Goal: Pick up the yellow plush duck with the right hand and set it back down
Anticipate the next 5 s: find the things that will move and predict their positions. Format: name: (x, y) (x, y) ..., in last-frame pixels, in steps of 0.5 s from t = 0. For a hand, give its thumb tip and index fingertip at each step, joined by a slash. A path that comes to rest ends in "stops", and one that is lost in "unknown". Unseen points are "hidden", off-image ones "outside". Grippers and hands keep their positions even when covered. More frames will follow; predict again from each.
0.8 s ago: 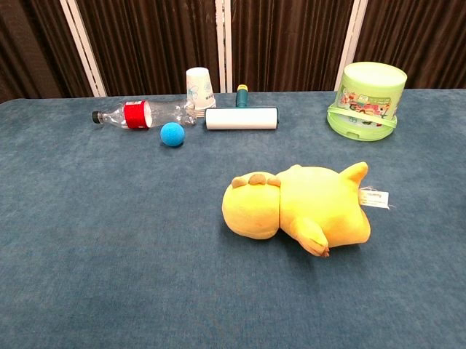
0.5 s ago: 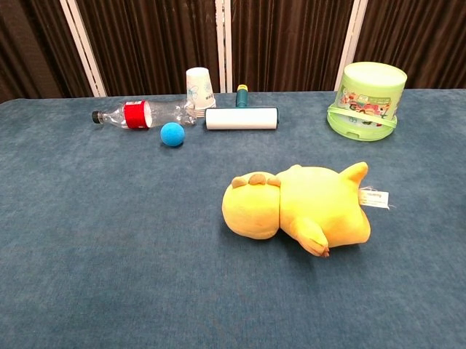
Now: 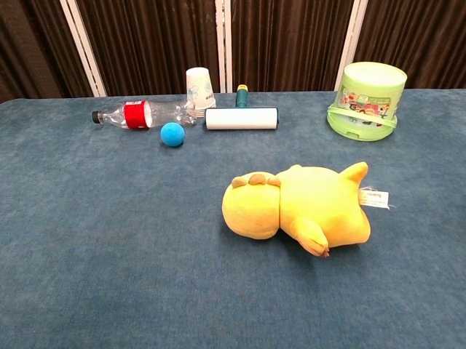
yellow plush duck: (299, 207) (299, 207) (299, 207) (299, 207) (299, 207) (304, 203) (307, 200) (299, 208) (298, 207) (309, 195) (308, 203)
right robot hand: outside outside (420, 166)/(359, 126) (344, 185)/(293, 147) (320, 196)/(278, 159) (328, 198)/(291, 162) (340, 198)/(304, 162) (303, 203)/(266, 167) (280, 206)/(243, 169) (317, 190)/(281, 155) (322, 200)/(286, 165)

